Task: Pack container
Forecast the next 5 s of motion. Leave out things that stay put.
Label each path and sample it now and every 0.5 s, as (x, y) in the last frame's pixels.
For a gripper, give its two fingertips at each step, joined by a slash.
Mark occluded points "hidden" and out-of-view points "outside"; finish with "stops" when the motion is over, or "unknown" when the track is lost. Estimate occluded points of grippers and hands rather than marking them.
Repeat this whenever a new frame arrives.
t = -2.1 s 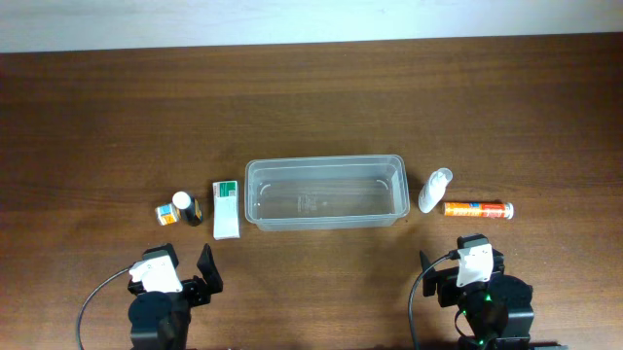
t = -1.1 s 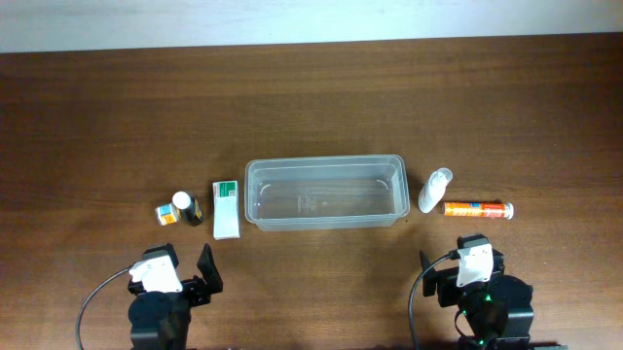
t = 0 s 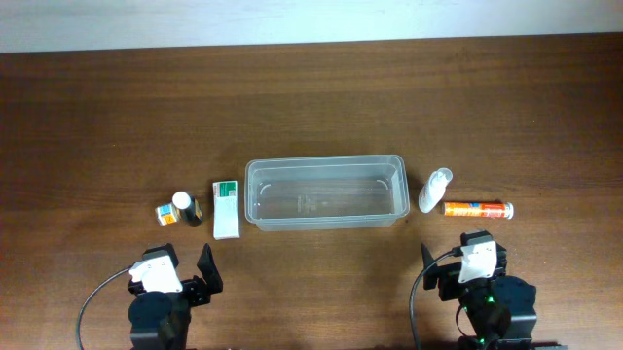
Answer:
orange tube: (478, 210) (478, 210) (478, 210) (478, 210) (478, 210) (478, 210) (478, 210) (478, 213) (494, 212) (482, 190) (413, 142)
robot's right gripper: (424, 244)/(472, 234) (452, 218)/(501, 215) (450, 190)/(499, 200) (486, 157)/(531, 189) (486, 182)/(513, 216) (474, 192)/(491, 222) (469, 202)/(480, 225) (469, 210)/(477, 227) (478, 223)/(482, 230) (507, 176)/(513, 181) (404, 140)/(413, 140)

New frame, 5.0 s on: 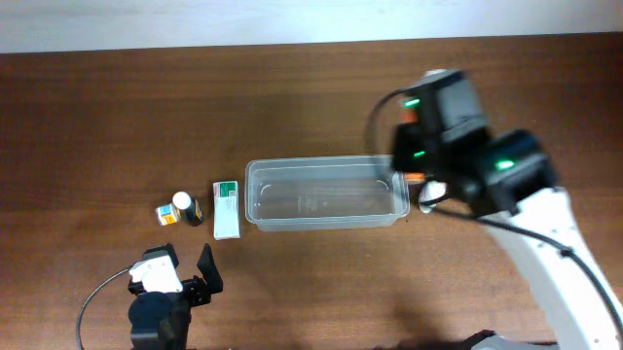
orange tube: (413, 142) (336, 173) (331, 189) (349, 195) (358, 189) (362, 199) (362, 208) (361, 217) (361, 222) stops
robot's right gripper: (404, 140)/(413, 140) (335, 171)/(339, 167) (327, 194)/(329, 189) (350, 196)/(351, 189) (353, 191)/(353, 183) (360, 201)/(360, 190) (354, 195)/(354, 195) (356, 215)/(356, 215) (354, 172)/(354, 172) (418, 145)/(442, 146) (438, 172)/(458, 178)

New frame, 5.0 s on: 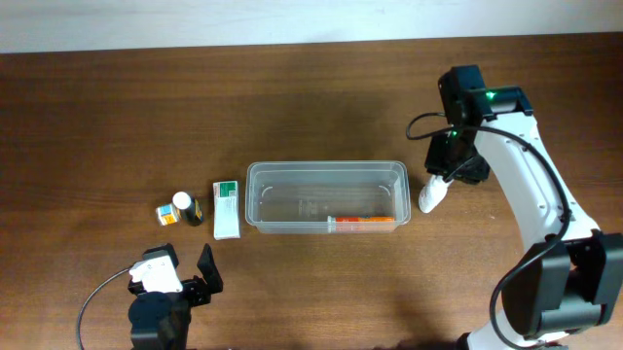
white spray bottle: (434, 191) (430, 176) (426, 161) (411, 167) (390, 186) (386, 190) (386, 188) stops
robot's left gripper: (159, 259)/(206, 248) (159, 259)/(206, 248) (159, 259)/(206, 248) (159, 259)/(206, 248) (159, 259)/(206, 248) (159, 259)/(206, 248) (159, 259)/(206, 248) (154, 260)/(202, 248) (144, 250)/(194, 238) (86, 226)/(145, 201) (111, 192)/(158, 171)
robot's right gripper: (438, 172)/(458, 178) (437, 182)/(443, 183) (443, 151)/(450, 153) (398, 174)/(406, 174) (379, 185)/(386, 185) (378, 186)/(391, 188) (389, 168)/(421, 173) (439, 153)/(489, 176) (510, 163)/(547, 205) stops

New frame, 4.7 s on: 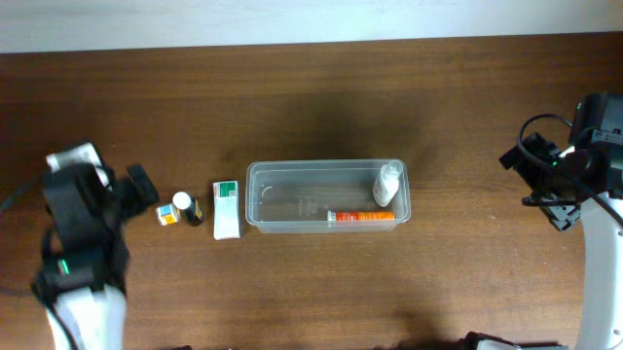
robot's left gripper: (81, 197)/(136, 173) (110, 201)/(155, 181) (127, 195)/(169, 185) (160, 187)/(197, 189) (169, 196)/(195, 197) (169, 184)/(183, 184) (162, 181)/(191, 182) (178, 203)/(196, 202) (176, 194)/(188, 194) (239, 151)/(252, 154) (336, 173)/(347, 176)

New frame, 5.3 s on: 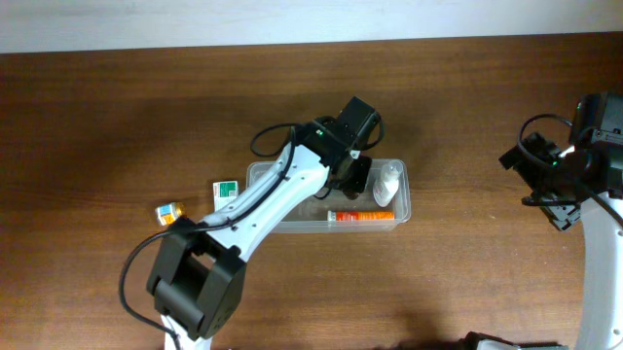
dark bottle with white cap: (352, 183) (365, 184) stops
robot's left gripper: (345, 177)/(356, 180) (353, 180)/(372, 184) (325, 157)/(360, 164) (194, 141)/(238, 141) (156, 191)/(196, 183) (161, 217)/(197, 207) (156, 217)/(190, 209) (158, 222)/(192, 214) (164, 225)/(188, 220) (164, 174)/(189, 171) (289, 175)/(314, 179)

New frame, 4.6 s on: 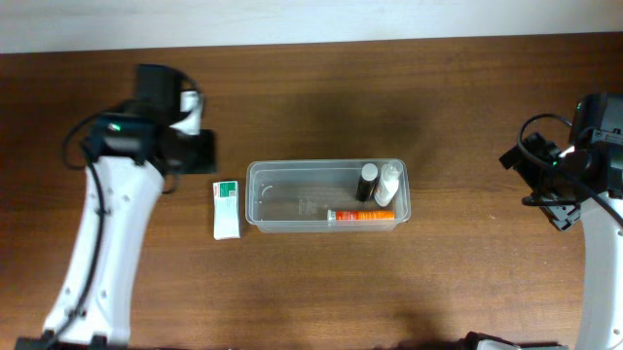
white and green box: (226, 210) (226, 210) (226, 210) (226, 210) (226, 210) (224, 211) (221, 213) (218, 215) (229, 165) (273, 169) (295, 191)
robot's left gripper: (191, 157)/(217, 156) (314, 186)/(338, 190) (333, 196)/(356, 199) (323, 197)/(354, 200) (237, 160)/(289, 156) (185, 196)/(233, 189) (199, 210)/(240, 205) (210, 218)/(231, 217) (202, 151)/(221, 154) (278, 159)/(287, 175) (295, 177)/(299, 202)

